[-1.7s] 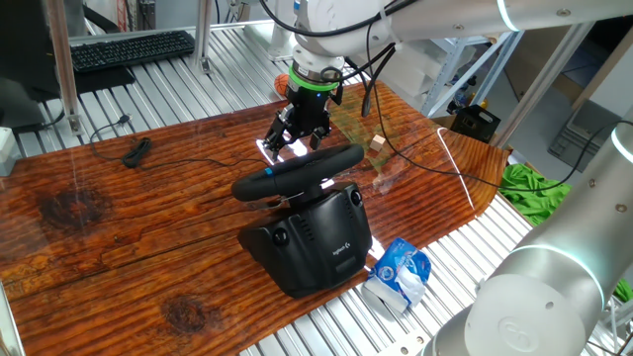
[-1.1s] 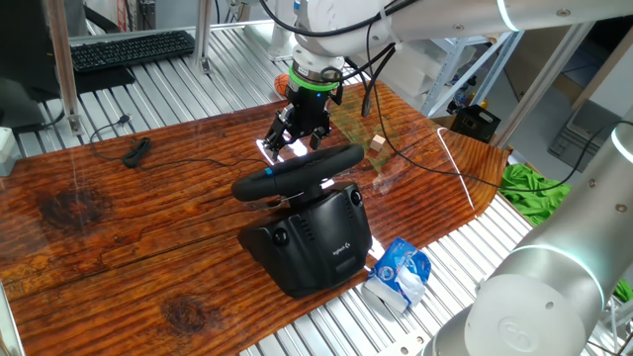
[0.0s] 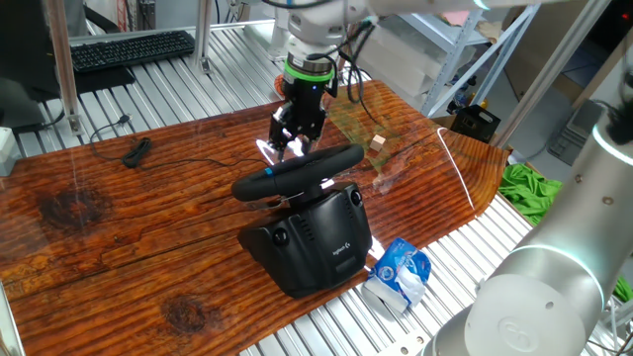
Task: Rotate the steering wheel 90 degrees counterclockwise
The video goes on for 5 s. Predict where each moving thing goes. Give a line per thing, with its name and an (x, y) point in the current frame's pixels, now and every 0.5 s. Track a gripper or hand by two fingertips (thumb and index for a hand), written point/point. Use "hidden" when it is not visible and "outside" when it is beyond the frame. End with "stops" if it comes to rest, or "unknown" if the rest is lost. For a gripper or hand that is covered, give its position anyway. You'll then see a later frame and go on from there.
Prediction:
gripper: (277, 160)/(302, 153) (287, 161)/(295, 159) (290, 159)/(290, 159) (290, 159)/(290, 159) (287, 160)/(287, 160) (282, 163)/(282, 163) (276, 170)/(276, 170) (274, 179)/(274, 179) (278, 188)/(278, 188) (276, 191)/(276, 191) (275, 192)/(275, 192)

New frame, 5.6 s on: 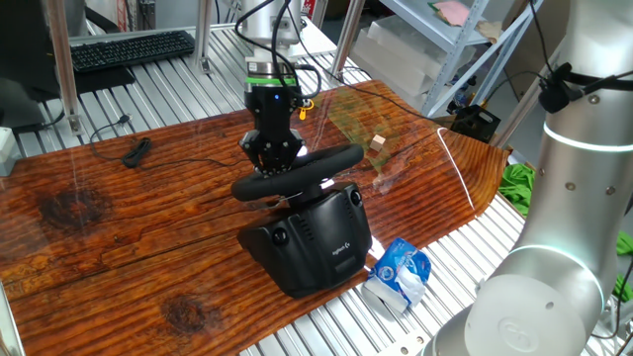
gripper: (271, 193)/(271, 193) (266, 190)/(266, 190) (267, 190)/(267, 190) (268, 188)/(268, 188) (271, 189)/(271, 189) (269, 191)/(269, 191) (266, 194)/(266, 194) (265, 187)/(265, 187) (262, 187)/(262, 187) (259, 186)/(259, 186) (257, 186)/(257, 186)

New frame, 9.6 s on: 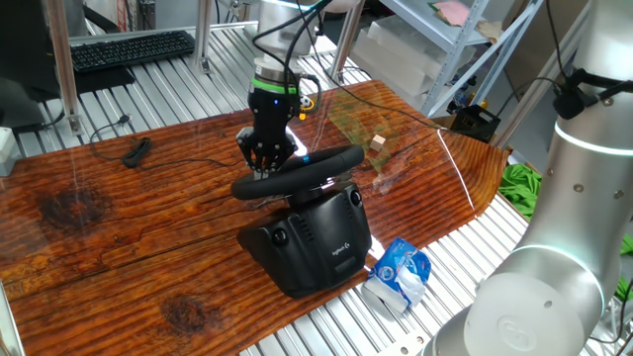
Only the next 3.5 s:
human hand: outside outside outside outside outside (103, 21)/(118, 19) (133, 24)/(147, 23) (150, 27)/(165, 26)
gripper: (258, 187)/(258, 187) (261, 186)/(261, 186) (268, 177)/(268, 177) (276, 170)/(276, 170) (289, 166)/(289, 166) (300, 161)/(300, 161) (304, 158)/(304, 158) (309, 157)/(309, 157)

